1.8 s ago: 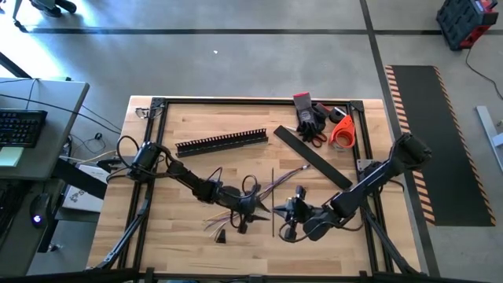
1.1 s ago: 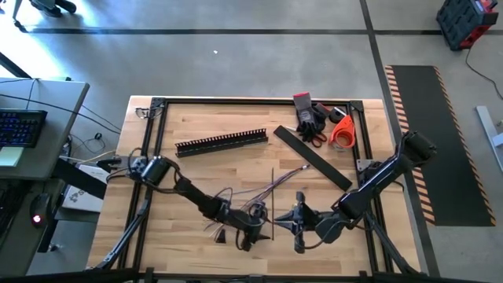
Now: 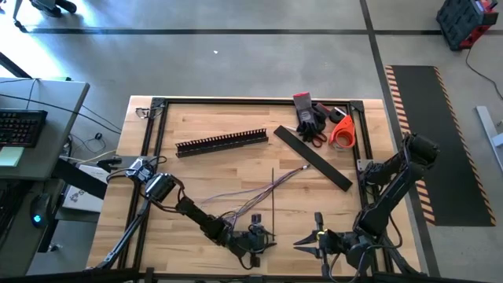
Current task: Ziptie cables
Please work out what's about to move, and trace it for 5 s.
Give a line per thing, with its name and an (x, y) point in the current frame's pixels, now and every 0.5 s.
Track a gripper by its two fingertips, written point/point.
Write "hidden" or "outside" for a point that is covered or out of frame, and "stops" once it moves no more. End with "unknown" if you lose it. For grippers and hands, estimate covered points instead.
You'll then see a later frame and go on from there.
black zip tie: (273, 203) (273, 204) (273, 205) (273, 206) (272, 208) (270, 210) stops
robot's right gripper: (294, 247)/(294, 245) (294, 248)/(294, 247) (294, 249)/(294, 247) (287, 248)/(287, 244) (277, 246)/(276, 239) (274, 243)/(274, 240) (273, 245)/(273, 241) (273, 244)/(273, 244) (275, 245)/(274, 238) (270, 241)/(270, 232) (267, 237)/(267, 233)

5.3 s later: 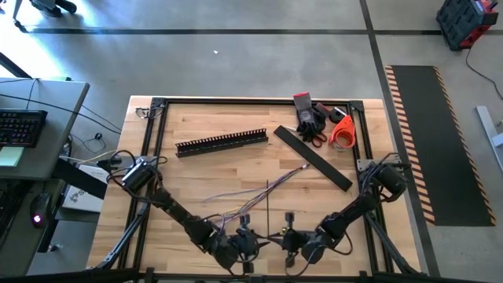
black zip tie: (268, 213) (268, 214) (267, 213) (267, 212) (268, 211) (268, 206) (268, 201) (269, 200) (269, 200) (270, 200) (277, 201)
robot's left gripper: (269, 239)/(269, 242) (267, 234)/(268, 243) (269, 234)/(270, 237) (271, 236)/(271, 236) (270, 239)/(270, 239) (266, 236)/(266, 236) (270, 229)/(270, 229) (269, 229)/(269, 229) (270, 231)/(270, 231) (269, 231)/(269, 231) (271, 220)/(271, 220)
robot's right gripper: (267, 237)/(267, 237) (267, 238)/(267, 238) (267, 237)/(267, 237) (267, 239)/(267, 239) (268, 239)/(268, 239) (278, 237)/(278, 226) (266, 193)/(269, 183) (269, 176)/(273, 169) (263, 181)/(266, 174) (265, 186)/(266, 183) (265, 186)/(265, 186)

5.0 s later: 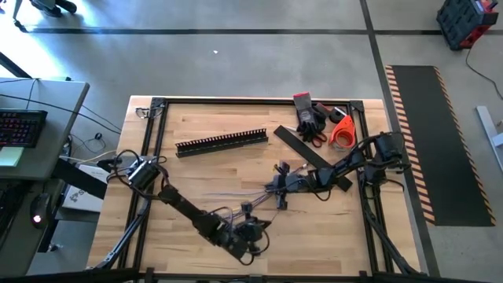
black zip tie: (277, 201) (275, 189) (277, 192) (279, 197) (275, 193) (276, 193) (276, 193) (277, 193) (278, 193) (279, 193) (282, 193)
robot's left gripper: (271, 220)/(271, 220) (272, 197)/(272, 197) (269, 198)/(269, 198) (267, 208)/(267, 212) (280, 210)/(279, 219) (268, 206)/(265, 215) (274, 216)/(273, 225) (276, 214)/(277, 219) (279, 217)/(279, 224) (280, 216)/(280, 221) (281, 214)/(281, 215)
robot's right gripper: (265, 186)/(265, 186) (259, 174)/(259, 174) (261, 180)/(261, 180) (263, 173)/(263, 173) (271, 169)/(271, 169) (271, 170)/(271, 170) (269, 171)/(269, 171) stops

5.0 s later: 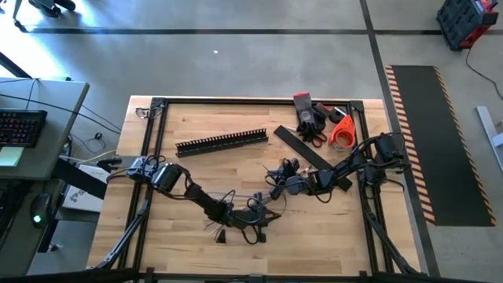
black zip tie: (282, 193) (283, 194) (288, 197) (288, 197) (287, 197) (288, 198) (290, 200) (292, 203) (292, 200) (294, 201) (295, 203)
robot's left gripper: (281, 214)/(281, 215) (283, 222)/(283, 222) (287, 215)/(287, 215) (283, 214)/(283, 214) (285, 213)/(285, 213) (285, 213)/(285, 213) (285, 214)/(285, 214) (285, 214)/(285, 214) (291, 207)/(291, 207) (291, 210)/(291, 210) (291, 212)/(291, 212)
robot's right gripper: (268, 173)/(268, 173) (272, 174)/(272, 174) (276, 176)/(276, 176) (280, 178)/(280, 178) (284, 179)/(284, 179) (282, 185)/(282, 185) (285, 190)/(285, 190) (283, 195)/(283, 195) (285, 190)/(285, 190) stops

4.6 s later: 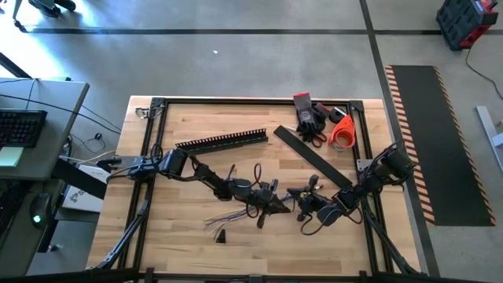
robot's right gripper: (287, 190)/(287, 190) (286, 194)/(286, 194) (287, 198)/(287, 198) (287, 197)/(287, 197) (286, 198)/(286, 198) (285, 199)/(285, 199) (283, 201)/(283, 201) (280, 205)/(280, 205) (280, 207)/(280, 207) (280, 201)/(280, 199) (282, 194)/(283, 190)

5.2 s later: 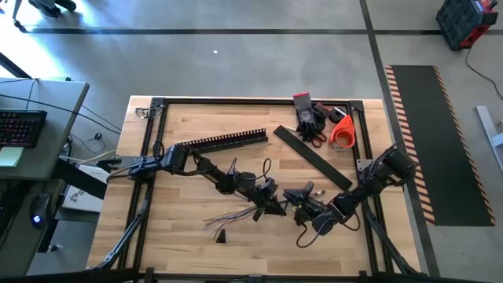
black zip tie: (287, 203) (287, 203) (288, 204) (287, 204) (287, 205) (289, 203) (289, 202) (285, 196) stops
robot's left gripper: (286, 215)/(286, 215) (287, 214)/(287, 214) (287, 212)/(287, 212) (287, 214)/(287, 214) (287, 214)/(287, 214) (289, 209)/(289, 209) (290, 211)/(290, 211) (290, 199)/(290, 199) (288, 199)/(288, 199) stops
robot's right gripper: (284, 194)/(284, 191) (284, 196)/(284, 196) (280, 200)/(280, 200) (285, 199)/(285, 195) (285, 198)/(285, 197) (283, 201)/(283, 201) (284, 210)/(286, 201) (288, 213)/(292, 198) (295, 212)/(300, 199) (285, 212)/(291, 199) (284, 204)/(289, 196)

